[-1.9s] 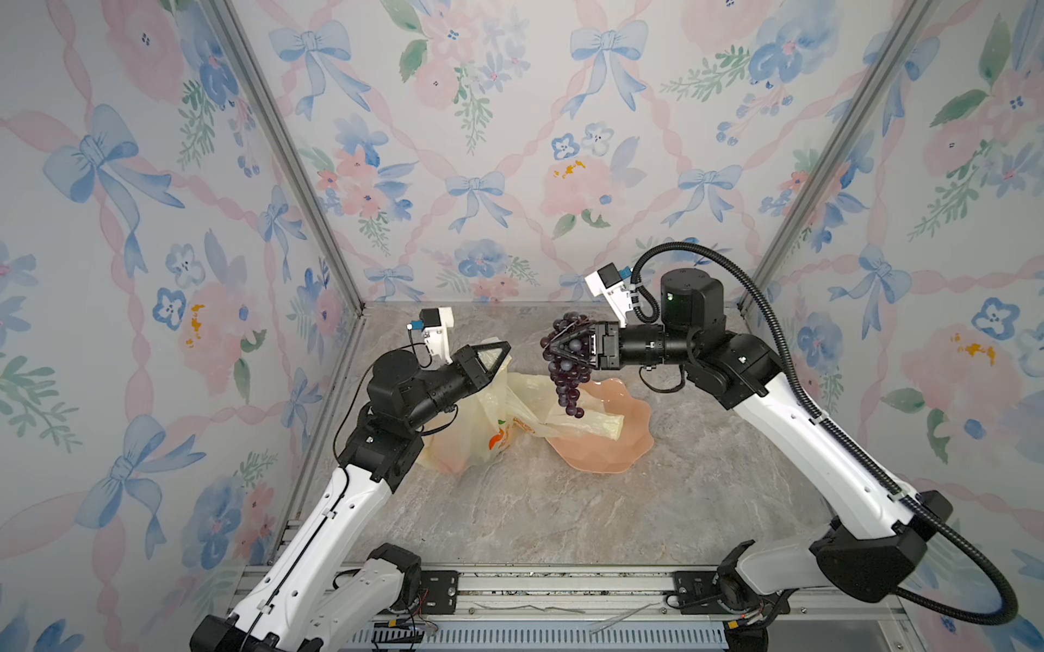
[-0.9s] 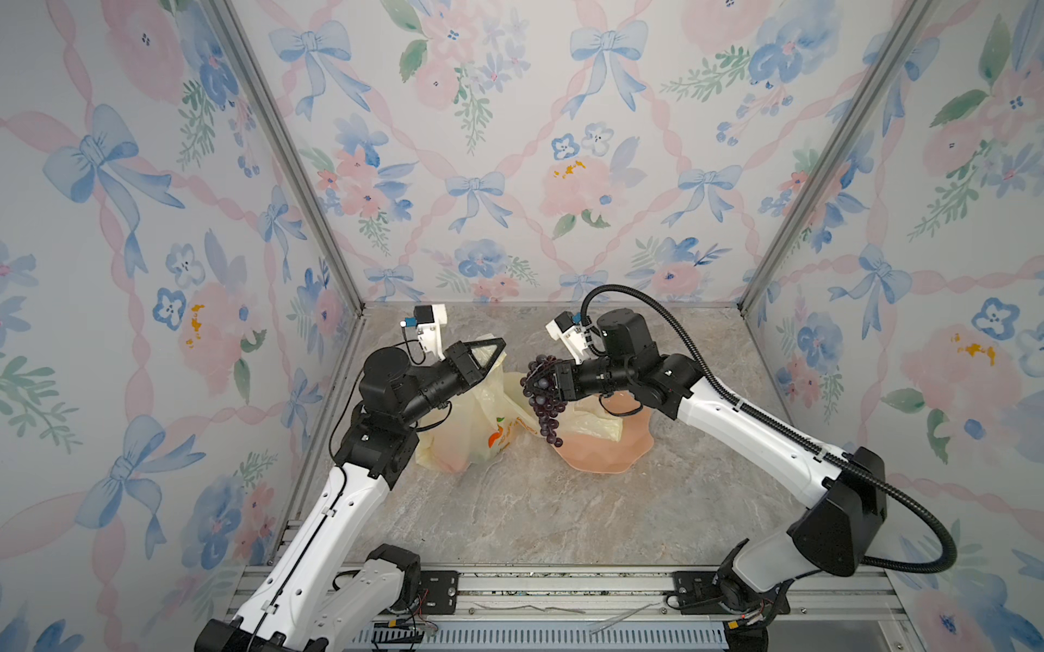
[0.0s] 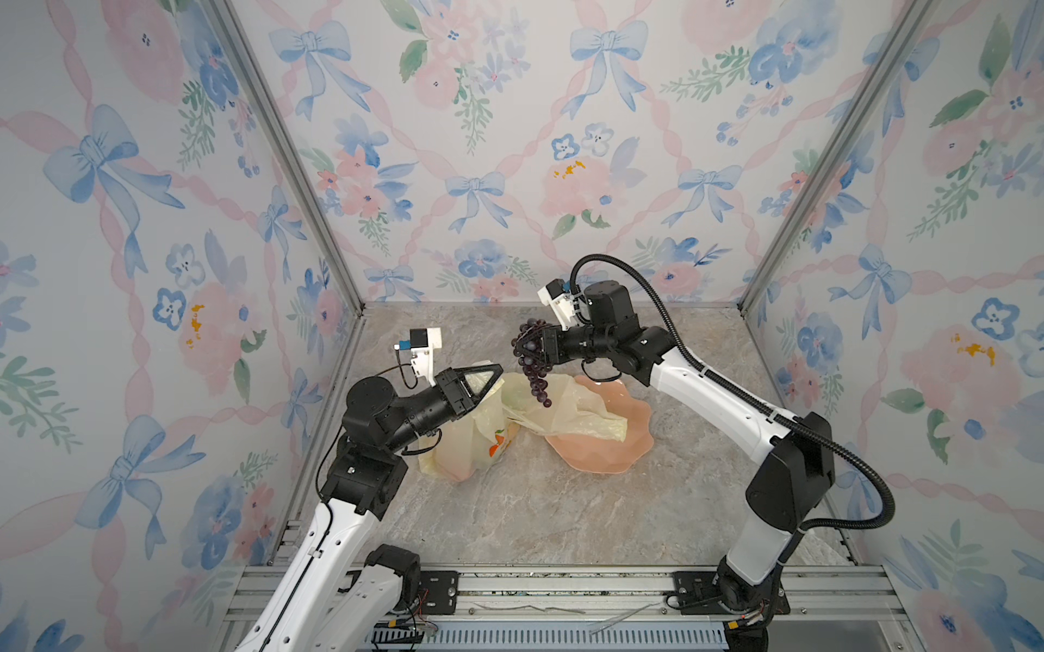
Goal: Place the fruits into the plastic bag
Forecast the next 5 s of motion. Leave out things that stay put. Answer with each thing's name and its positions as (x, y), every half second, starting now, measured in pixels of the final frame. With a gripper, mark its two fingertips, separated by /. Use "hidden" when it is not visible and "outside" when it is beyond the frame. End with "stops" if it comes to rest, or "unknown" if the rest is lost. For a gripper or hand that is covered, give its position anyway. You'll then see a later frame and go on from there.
purple grape bunch: (533, 357) (545, 342) (550, 335) (543, 361) (540, 389) (546, 403) (533, 426) hidden hidden hidden hidden
pale yellow plastic bag: (501, 422) (506, 431) (515, 447) (524, 463) (524, 464) (522, 465) (520, 460) (510, 447) (498, 449) (495, 457) (497, 460)
robot's left gripper: (500, 369)/(500, 368) (513, 360)/(513, 359) (505, 368)/(504, 367) (500, 390)/(499, 389) (500, 390)/(499, 389) (500, 385)/(500, 385) (501, 383)/(501, 382) (510, 361)/(510, 361) (506, 358)/(506, 358) (497, 391)/(497, 390) (494, 404)/(494, 404)
robot's right gripper: (516, 346)/(525, 344) (529, 333)/(537, 329) (534, 331)/(542, 327) (523, 350)/(530, 346) (519, 382)/(527, 379) (528, 405)/(536, 401) (513, 442)/(523, 438) (511, 461)/(523, 457) (492, 458)/(509, 458) (476, 462)/(505, 459) (490, 458)/(524, 450)

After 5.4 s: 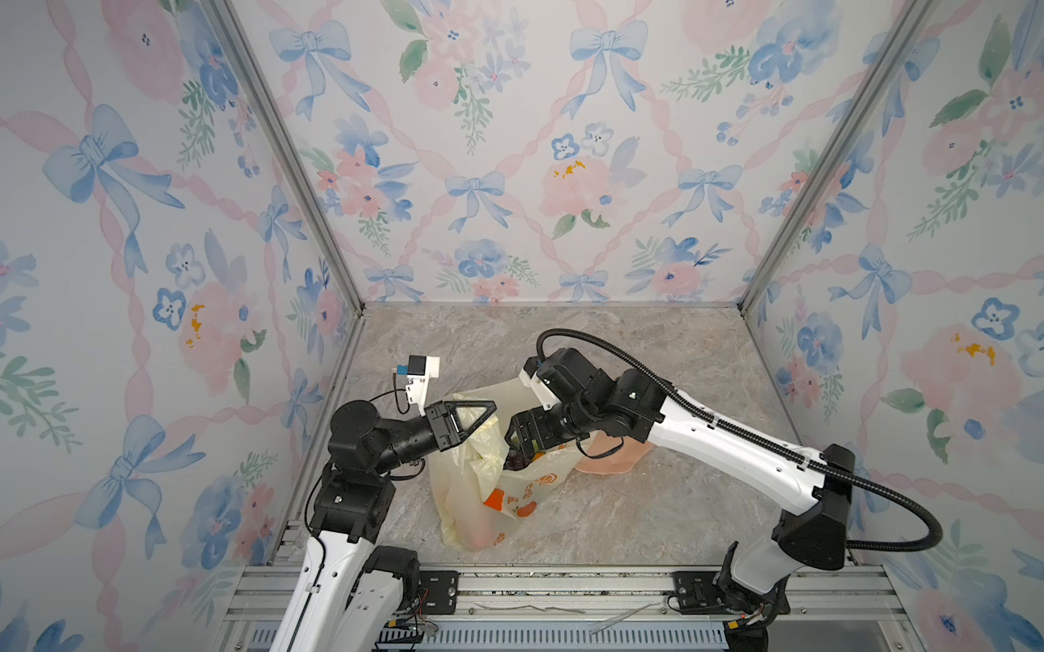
purple grape bunch: (514, 461) (515, 460) (516, 460) (515, 458) (513, 457) (515, 442) (513, 398) (500, 361) (537, 354) (548, 353) (551, 354)
pale yellow plastic bag: (499, 460) (501, 457) (501, 456) (502, 455) (502, 454) (504, 435) (500, 384) (495, 348) (533, 342) (544, 342) (546, 344)
pink scalloped plate: (599, 425) (599, 425) (599, 425) (599, 425) (599, 425) (607, 423) (624, 420) stops
green fruit: hidden (527, 443) (527, 443) (527, 443) (528, 443) (528, 442) hidden (511, 357) hidden hidden (576, 352)
robot's left gripper: (494, 406)/(494, 405) (494, 406)/(494, 406) (493, 405)/(494, 405) (494, 404)/(494, 404) (493, 398)/(493, 398) (488, 381)/(488, 380) (473, 302)/(474, 301) (476, 288)/(477, 287) (507, 304)/(508, 303) (515, 309)/(524, 304) (503, 313)/(532, 300)
robot's right gripper: (506, 442)/(543, 429) (539, 411)/(574, 387) (567, 404)/(605, 373) (567, 399)/(599, 374) (570, 383)/(572, 381) (566, 364)/(567, 364) (524, 291)/(525, 291) (543, 251)/(544, 251) (561, 254)/(561, 254) (553, 266)/(564, 270) (552, 267)/(575, 274)

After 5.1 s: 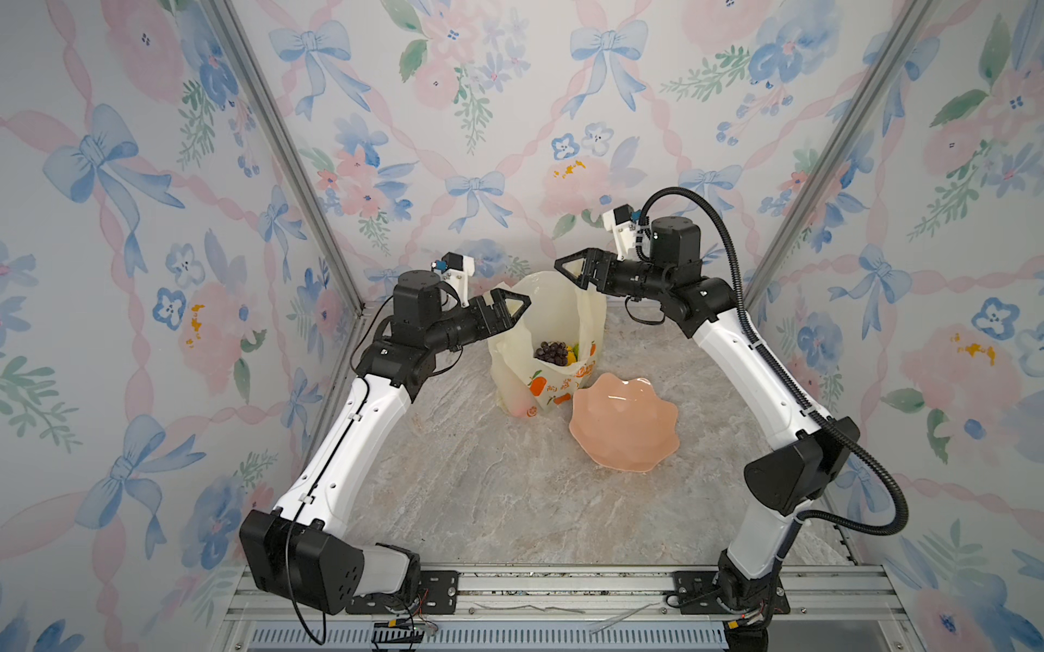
robot's left gripper: (499, 313)/(528, 300) (467, 318)/(496, 306) (435, 342)/(462, 328) (414, 361)/(446, 348) (378, 406)/(418, 387) (383, 412)/(427, 402) (381, 413)/(426, 404) (388, 419)/(430, 410) (398, 397)/(439, 394) stops
robot's right gripper: (555, 264)/(579, 271) (575, 273)/(602, 279) (640, 283)/(670, 291) (695, 309)/(732, 316) (693, 362)/(735, 361) (686, 388)/(730, 387) (676, 402)/(717, 403) (670, 398)/(710, 398) stops

